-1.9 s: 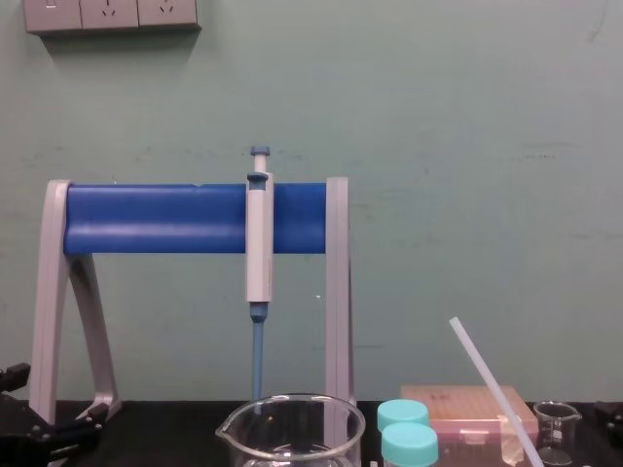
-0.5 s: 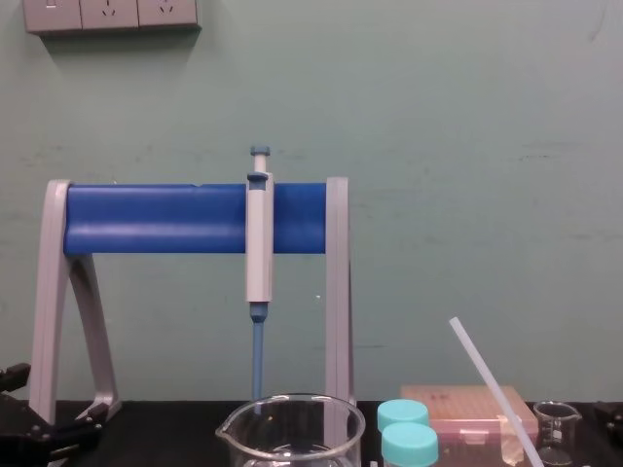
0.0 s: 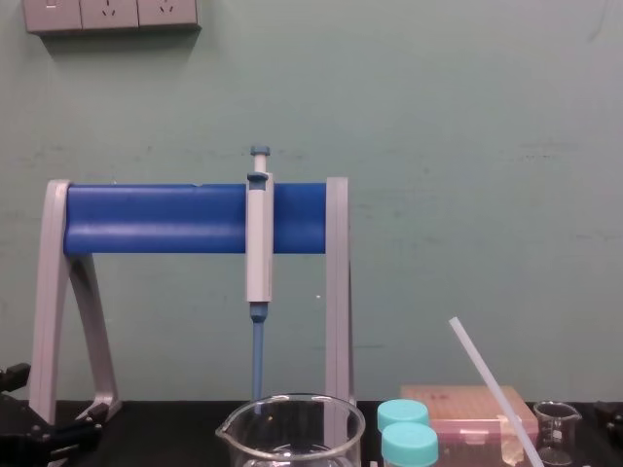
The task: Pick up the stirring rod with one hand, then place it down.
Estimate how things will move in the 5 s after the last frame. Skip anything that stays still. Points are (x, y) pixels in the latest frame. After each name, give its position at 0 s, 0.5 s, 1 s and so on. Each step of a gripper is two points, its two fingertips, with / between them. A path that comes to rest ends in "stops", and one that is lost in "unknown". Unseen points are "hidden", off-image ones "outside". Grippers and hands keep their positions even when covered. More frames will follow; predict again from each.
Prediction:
right gripper: (598, 412)/(621, 375) (598, 412)/(621, 375) (579, 349)/(621, 307) (541, 328)/(616, 275) (480, 328)/(546, 290) (451, 340)/(511, 313) (441, 355)/(497, 332) (440, 362)/(493, 343) (440, 367)/(491, 348) (439, 372)/(489, 354) (444, 373)/(485, 358)

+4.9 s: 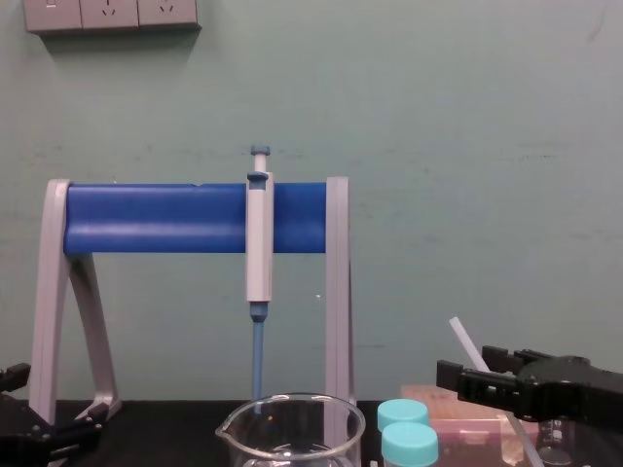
white stirring rod: (519, 433) (522, 433) (525, 426) (524, 390) (524, 354) (537, 308) (567, 281) (584, 299) stops
right gripper: (441, 374)/(486, 357) (454, 370)/(483, 360) (466, 360)/(480, 355) (468, 319)/(482, 315) (470, 279)/(485, 274) (486, 230)/(501, 225) (521, 201)/(537, 196) (540, 218)/(556, 213) stops

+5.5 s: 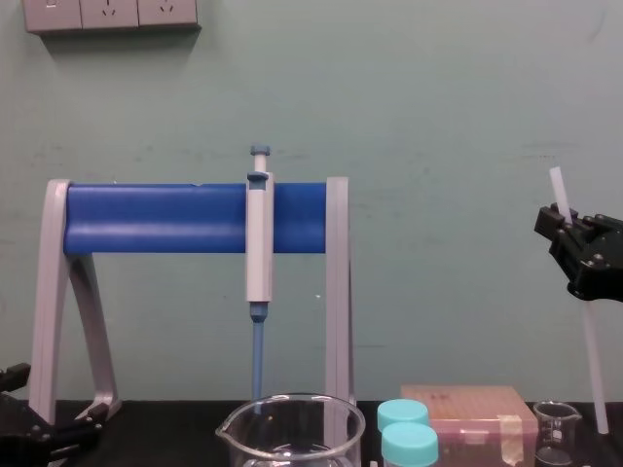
white stirring rod: (584, 300) (584, 300) (584, 300) (584, 300) (584, 300) (579, 300) (559, 305) (541, 317) (537, 325) (534, 333) (531, 346)
right gripper: (540, 219)/(556, 214) (540, 219)/(556, 214) (540, 219)/(556, 214) (540, 219)/(556, 214) (540, 219)/(556, 214) (534, 219)/(550, 213) (512, 223)/(529, 217) (493, 233)/(510, 227) (488, 242)/(505, 236) (484, 251)/(500, 244) (480, 264)/(497, 258)

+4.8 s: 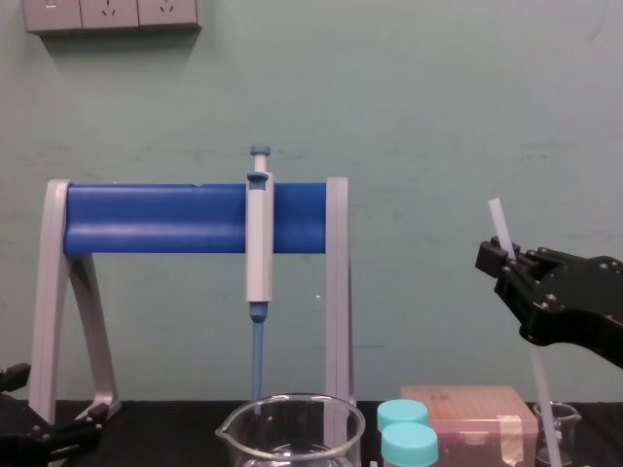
white stirring rod: (531, 338) (531, 358) (531, 370) (534, 382) (537, 399) (537, 413) (537, 415) (532, 416) (523, 423) (521, 433) (521, 433)
right gripper: (481, 256)/(497, 249) (480, 277)/(495, 270) (480, 288)/(495, 282) (482, 302)/(497, 296) (488, 319)/(502, 313) (486, 334)/(500, 328) (485, 336)/(499, 330) (478, 338)/(499, 329) (464, 342)/(504, 324) (457, 334)/(515, 309) (461, 304)/(526, 278)

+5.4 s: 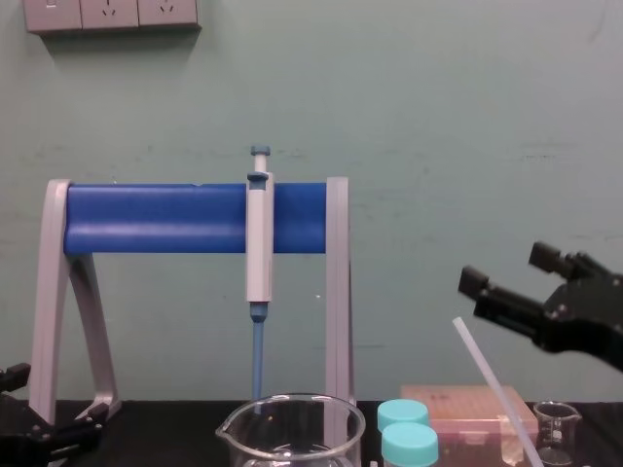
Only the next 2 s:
right gripper: (464, 280)/(534, 254) (538, 269)/(615, 252) (560, 361)/(621, 331) (559, 364)/(621, 335) (558, 367)/(621, 339)

